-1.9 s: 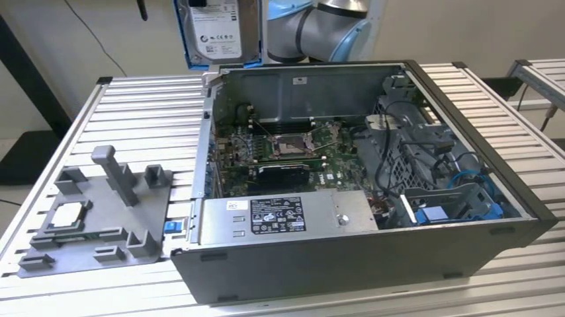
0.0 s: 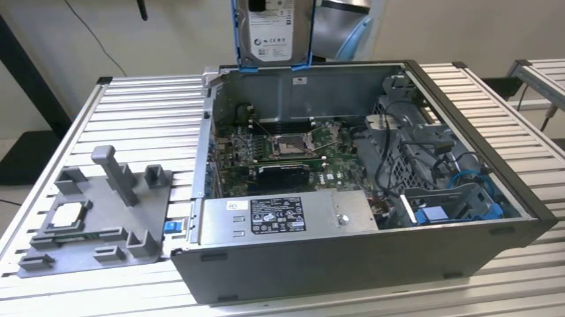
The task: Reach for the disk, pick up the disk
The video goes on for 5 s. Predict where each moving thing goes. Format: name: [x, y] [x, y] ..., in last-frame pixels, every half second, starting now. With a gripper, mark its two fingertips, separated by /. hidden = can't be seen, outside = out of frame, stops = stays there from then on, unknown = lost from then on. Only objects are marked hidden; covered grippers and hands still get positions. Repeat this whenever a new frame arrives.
hard disk in blue caddy: [275, 25] [293, 24] [309, 23] [327, 22] [342, 21] [357, 20] [371, 20] [384, 19] [393, 19] [398, 19] [402, 18]
gripper: [260, 14]/[260, 14] [277, 13]/[277, 13] [294, 13]/[294, 13] [310, 12]/[310, 12] [326, 12]/[326, 12] [342, 11]/[342, 11] [358, 11]/[358, 11] [373, 10]/[373, 10] [384, 10]/[384, 10] [387, 10]/[387, 10] [391, 10]/[391, 10]

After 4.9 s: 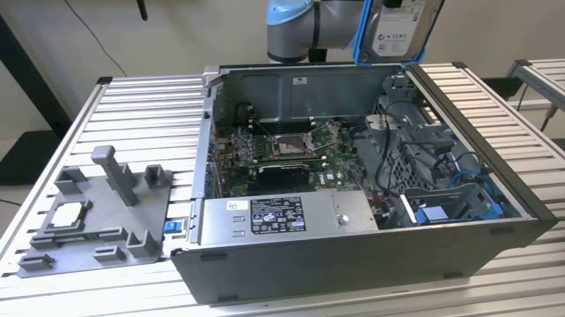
hard disk in blue caddy: [401, 18] [406, 18] [411, 18] [414, 18] [415, 18] [415, 18] [417, 19] [419, 21] [423, 23] [426, 25] [429, 27]
gripper: [390, 10]/[390, 10] [394, 10]/[394, 10] [400, 10]/[400, 10] [404, 9]/[404, 9] [404, 9]/[404, 9] [404, 9]/[404, 9] [405, 10]/[405, 10] [407, 12]/[407, 12] [410, 14]/[410, 14] [414, 18]/[414, 18] [417, 20]/[417, 20]

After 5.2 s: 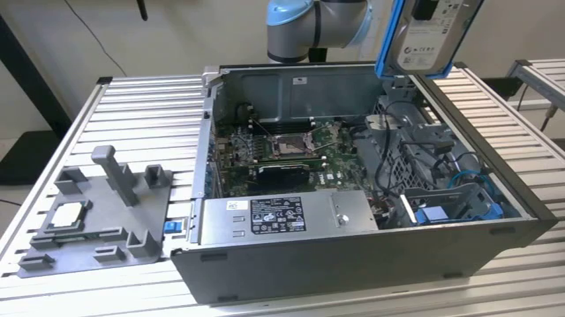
hard disk in blue caddy: [431, 28] [434, 32] [438, 34] [442, 38] [447, 41] [452, 45] [456, 48] [461, 52] [465, 55] [473, 63] [481, 70]
gripper: [418, 22]/[418, 22] [421, 25]/[421, 25] [424, 27]/[424, 27] [428, 31]/[428, 31] [432, 35]/[432, 35] [437, 39]/[437, 39] [442, 43]/[442, 43] [447, 48]/[447, 48] [453, 54]/[453, 54] [460, 61]/[460, 61] [466, 68]/[466, 68]

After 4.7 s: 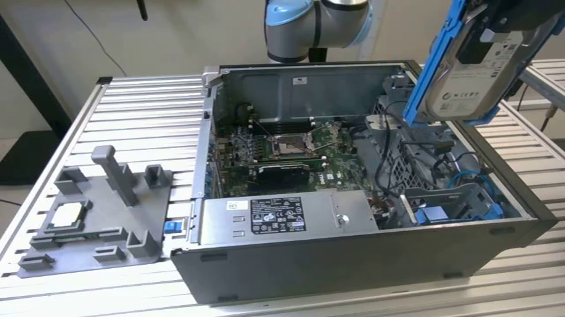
hard disk in blue caddy: [477, 66] [483, 72] [490, 80] [498, 88] [499, 97] [494, 106] [490, 113] [487, 119] [484, 125] [482, 129] [481, 132]
gripper: [462, 64]/[462, 64] [469, 71]/[469, 71] [477, 80]/[477, 80] [483, 89]/[483, 89] [485, 97]/[485, 97] [481, 106]/[481, 106] [478, 113]/[478, 113] [476, 120]/[476, 120] [474, 128]/[474, 128] [474, 133]/[474, 133] [474, 135]/[474, 135]

